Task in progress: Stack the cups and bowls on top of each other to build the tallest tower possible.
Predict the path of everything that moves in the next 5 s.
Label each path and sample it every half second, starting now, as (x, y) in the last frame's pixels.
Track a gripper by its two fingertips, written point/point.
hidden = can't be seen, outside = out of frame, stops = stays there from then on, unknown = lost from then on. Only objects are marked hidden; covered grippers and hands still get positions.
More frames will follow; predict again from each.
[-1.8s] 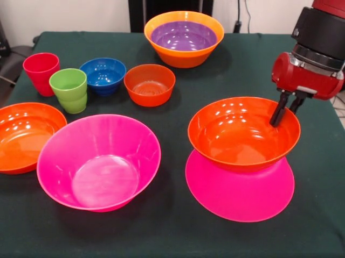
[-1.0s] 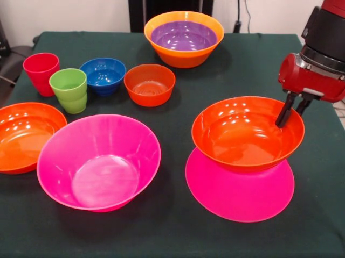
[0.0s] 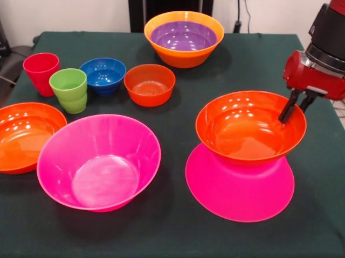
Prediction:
robot gripper: (282, 122)/(293, 124) (275, 120)/(298, 126) (269, 119)/(298, 128) (265, 122)/(294, 130) (265, 119)/(294, 127) (271, 114)/(302, 122) (285, 105)/(316, 114) (291, 83)/(324, 93) (285, 47)/(316, 56) (272, 17)/(299, 25) (251, 10)/(276, 19)

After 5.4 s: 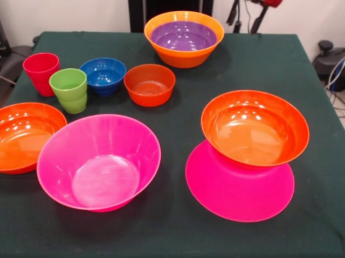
large light orange bowl: (184, 39) (184, 39) (179, 36) (174, 33) (166, 31) (166, 30) (172, 28) (187, 22) (202, 22) (221, 23) (243, 14)
purple bowl: (184, 38) (184, 38) (179, 35) (174, 32) (166, 30) (166, 29) (172, 27) (187, 21) (203, 22) (222, 23) (243, 13)
robot gripper: (229, 24)/(253, 33) (202, 41)/(224, 51) (191, 39)/(212, 48) (190, 36)/(208, 44) (192, 37)/(200, 42) (192, 35)/(200, 40) (199, 26)/(207, 31) (218, 12)/(224, 16) (236, 10)/(243, 14) (260, 9)/(268, 13) outside

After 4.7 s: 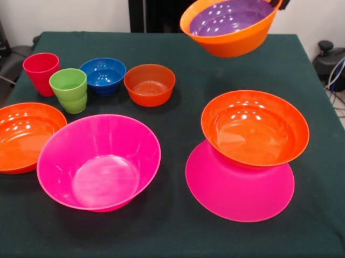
large light orange bowl: (231, 22) (252, 9) (270, 6) (284, 33) (282, 57) (273, 72) (268, 75) (273, 84) (269, 92) (270, 102) (268, 109)
purple bowl: (231, 21) (251, 8) (269, 3) (285, 30) (283, 57) (272, 72) (267, 75) (272, 84) (268, 91) (268, 102) (267, 110)
robot gripper: (272, 6)/(281, 10) outside outside (344, 8)/(344, 13) (339, 36)/(344, 42) (326, 54)/(336, 60) (322, 60)/(331, 66) (327, 68)/(337, 74) (323, 78)/(333, 84) (323, 88)/(334, 94) (321, 96)/(334, 101)

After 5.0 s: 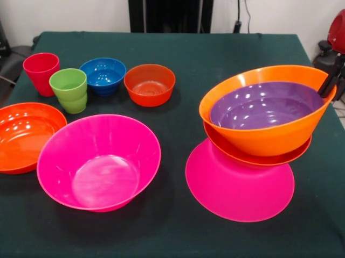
shallow red-orange bowl: (257, 128) (252, 126) (242, 125) (238, 123) (239, 124) (248, 126) (252, 127) (252, 127) (253, 128) (253, 130) (254, 132)
large light orange bowl: (268, 109) (254, 113) (245, 115) (239, 112) (243, 112) (252, 113) (257, 114) (258, 114) (258, 115) (259, 117) (260, 119)
purple bowl: (267, 110) (253, 112) (244, 114) (238, 113) (241, 112) (249, 116) (254, 117) (254, 118) (254, 118) (255, 120) (256, 123)
robot gripper: (321, 96)/(334, 101) (308, 102)/(321, 107) (298, 110)/(311, 115) (291, 108)/(303, 113) (295, 108)/(307, 113) (303, 111)/(316, 116) (308, 114)/(321, 119) (309, 115)/(322, 120) (309, 116)/(322, 121) (311, 121)/(324, 126) (312, 127)/(326, 132)

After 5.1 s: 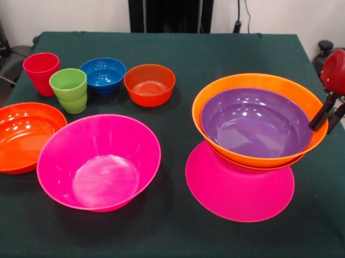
robot gripper: (313, 128)/(326, 133) (312, 129)/(327, 134) (301, 129)/(332, 140) (303, 132)/(334, 142) (305, 132)/(335, 142) (307, 130)/(339, 140) (305, 126)/(339, 137) (293, 118)/(329, 131) (288, 88)/(329, 103) (290, 65)/(334, 81) (254, 53)/(295, 67)

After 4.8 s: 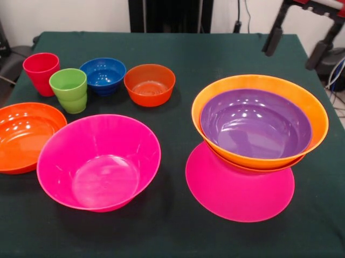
robot gripper: (267, 54)/(310, 69) (222, 49)/(261, 63) (191, 37)/(225, 50) (166, 28)/(198, 41) (150, 42)/(181, 54) (147, 55)/(176, 66) (151, 56)/(180, 67) (147, 64)/(176, 75) (142, 75)/(169, 86) (149, 77)/(174, 87) (146, 80)/(169, 90)

